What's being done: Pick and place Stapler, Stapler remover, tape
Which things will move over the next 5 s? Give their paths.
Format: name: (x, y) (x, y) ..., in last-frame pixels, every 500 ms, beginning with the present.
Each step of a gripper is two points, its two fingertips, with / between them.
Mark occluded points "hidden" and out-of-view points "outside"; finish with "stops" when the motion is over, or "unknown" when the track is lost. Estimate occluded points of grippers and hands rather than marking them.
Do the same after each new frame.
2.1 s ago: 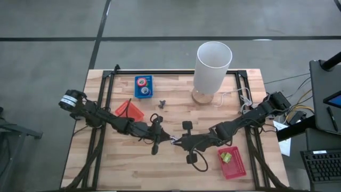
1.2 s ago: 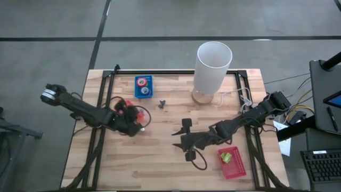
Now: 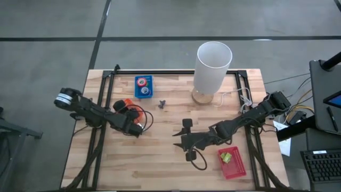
silver staple remover: (139, 126) (133, 119) (128, 114) (128, 114) (128, 113) (128, 111) hidden hidden hidden hidden hidden
robot's left gripper: (128, 109)/(129, 111) (141, 124)/(142, 129) (136, 128)/(137, 132) (139, 127)/(139, 131) (138, 123)/(137, 127) (138, 125)/(137, 125) (143, 124)/(143, 124) (130, 112)/(130, 112) (126, 110)/(126, 111) (128, 106)/(129, 108) (146, 103)/(149, 107)

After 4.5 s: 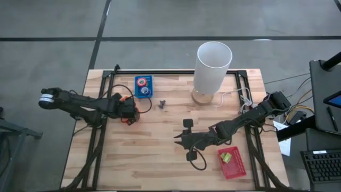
robot's left gripper: (128, 106)/(129, 108) (146, 103)/(149, 107) (161, 103)/(162, 108) (166, 103)/(166, 108) (164, 99)/(164, 104) (164, 102)/(164, 103) (161, 105)/(161, 105) (149, 114)/(149, 114) (130, 108)/(130, 108) (130, 111)/(130, 112) (146, 115)/(146, 117)

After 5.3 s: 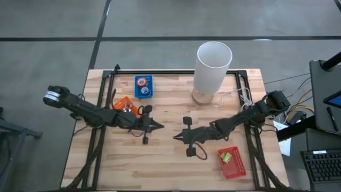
robot's left gripper: (164, 126)/(164, 126) (156, 124)/(156, 124) (145, 118)/(145, 118) (140, 116)/(140, 116) (135, 116)/(135, 116) (135, 112)/(135, 113) stops
robot's right gripper: (174, 137)/(174, 137) (188, 126)/(188, 126) (206, 120)/(206, 120) (212, 114)/(212, 114) stops

